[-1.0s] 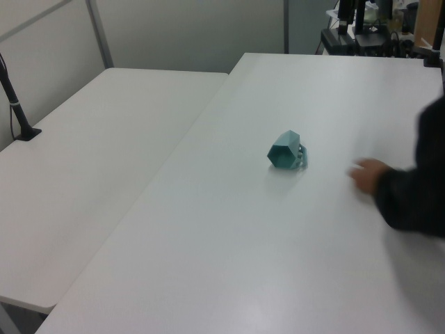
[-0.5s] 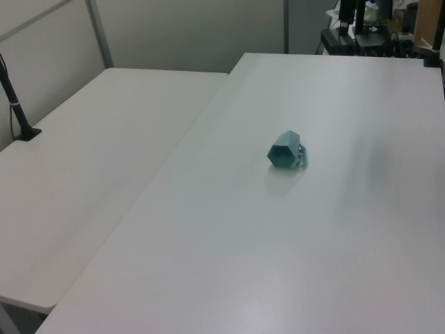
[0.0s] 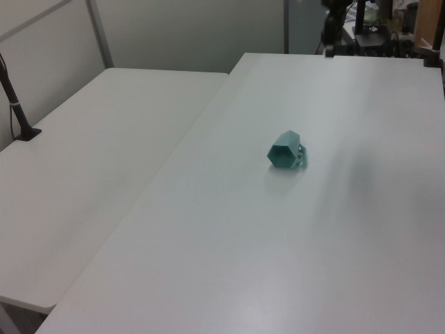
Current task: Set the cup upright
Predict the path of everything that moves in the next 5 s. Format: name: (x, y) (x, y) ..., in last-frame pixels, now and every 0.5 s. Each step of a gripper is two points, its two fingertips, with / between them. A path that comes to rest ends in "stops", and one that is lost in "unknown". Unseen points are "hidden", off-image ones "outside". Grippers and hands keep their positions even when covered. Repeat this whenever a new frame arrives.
teal faceted cup: (287, 150) (287, 150) (287, 150) (287, 150) (286, 150) (286, 149) (286, 144) (288, 131) (298, 139) (301, 133) (304, 136)
gripper: (337, 39)/(329, 54) (298, 87)/(286, 113) (288, 122)/(280, 152) (284, 128)/(277, 158) (284, 132)/(279, 152) (280, 136)/(278, 143) (280, 134)/(278, 141) (286, 114)/(285, 117) (298, 124)/(296, 126) (305, 113)/(303, 114) (309, 122)/(308, 123)

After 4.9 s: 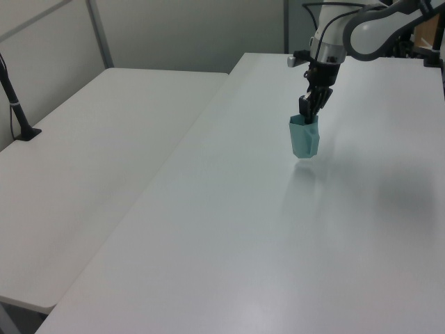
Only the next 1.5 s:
gripper: (309, 121)/(308, 122) (308, 126)/(306, 127) (315, 119)/(301, 126) (310, 97)/(292, 104)

